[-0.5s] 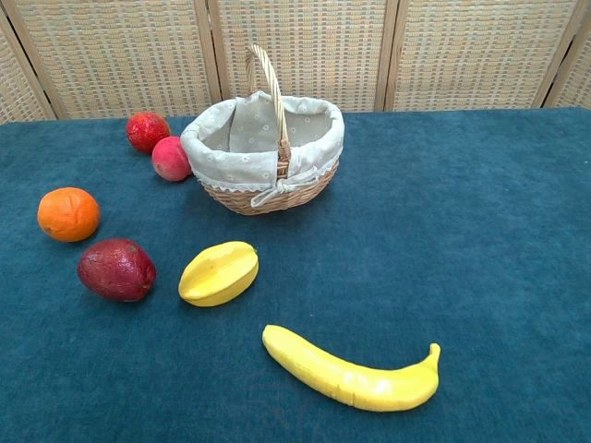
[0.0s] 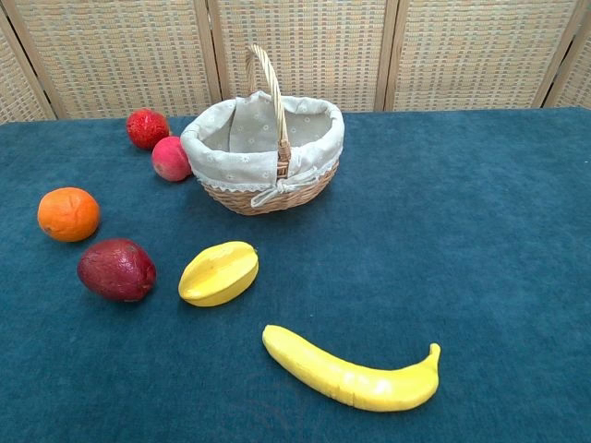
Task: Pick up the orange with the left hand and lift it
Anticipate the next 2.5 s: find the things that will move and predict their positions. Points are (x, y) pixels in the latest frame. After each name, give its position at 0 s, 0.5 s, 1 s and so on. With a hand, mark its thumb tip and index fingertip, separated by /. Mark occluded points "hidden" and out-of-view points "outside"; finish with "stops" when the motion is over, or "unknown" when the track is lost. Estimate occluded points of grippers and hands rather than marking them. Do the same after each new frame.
orange: (68, 214) (68, 214) (66, 218) (80, 146) (143, 71) (201, 92)
robot hand: outside (17, 228)/(57, 141) (69, 243)/(94, 200) (95, 170)/(108, 127) (161, 93)/(166, 47) (219, 111)/(222, 69)

